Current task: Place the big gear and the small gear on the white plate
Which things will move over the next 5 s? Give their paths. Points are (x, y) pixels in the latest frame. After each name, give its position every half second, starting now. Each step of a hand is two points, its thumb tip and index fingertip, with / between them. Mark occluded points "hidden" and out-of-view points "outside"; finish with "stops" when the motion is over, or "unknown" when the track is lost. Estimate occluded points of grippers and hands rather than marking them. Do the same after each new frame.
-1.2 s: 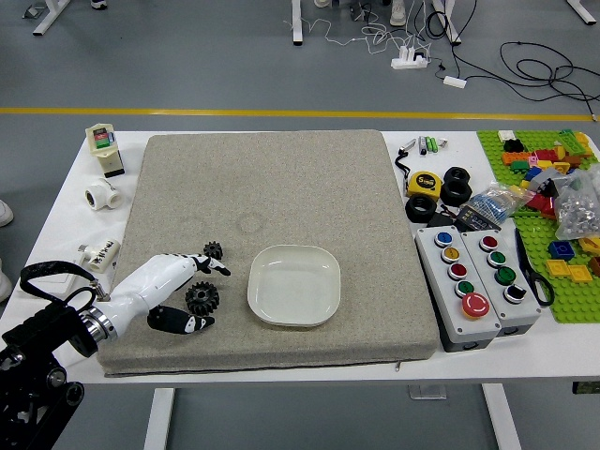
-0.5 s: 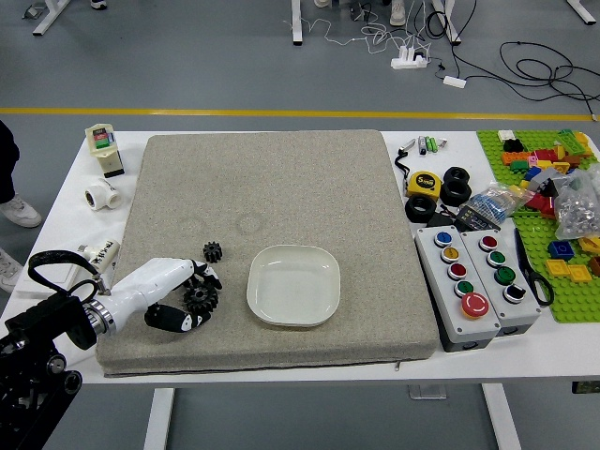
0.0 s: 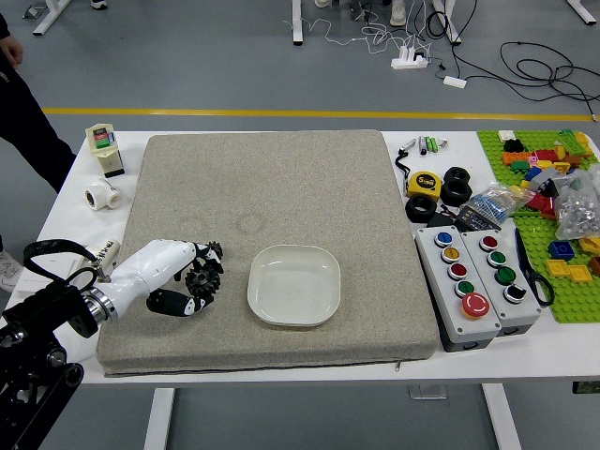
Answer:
big black gear: (202, 280) (253, 272) (288, 289) (296, 297) stops
small black gear: (213, 251) (213, 251) (213, 251) (213, 251) (213, 251) (213, 252) (212, 253) (212, 248) (245, 237) (284, 238) (285, 255)
white five-fingered robot hand: (211, 298)/(221, 271) (261, 292)/(274, 265) (283, 301)/(299, 257) (257, 282)/(271, 213) (229, 271)/(240, 232) (217, 267)/(226, 244) (214, 263)/(223, 245) (213, 257)/(223, 238) (246, 246)/(256, 229) (286, 247)/(297, 231) (295, 256)/(309, 222)

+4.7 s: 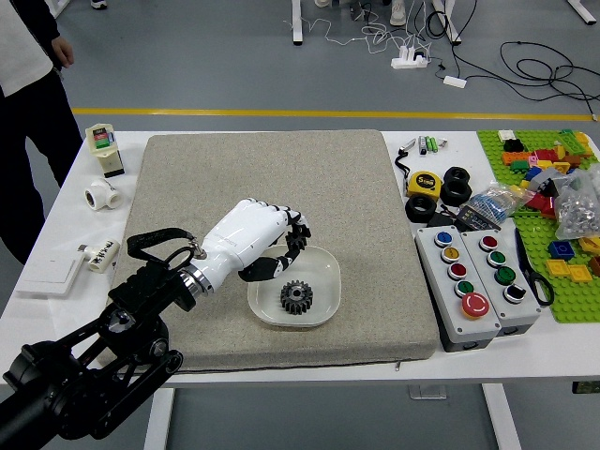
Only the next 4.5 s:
small black gear: (296, 241) (277, 264) (269, 273) stops
white five-fingered robot hand: (298, 250)/(309, 234) (293, 260)/(309, 214) (283, 250)/(296, 192) (236, 221)/(237, 170) (201, 200)/(193, 170) (172, 194)/(177, 177) (145, 197)/(163, 176) (138, 199)/(152, 173) (136, 197)/(151, 171) (134, 195)/(150, 170)

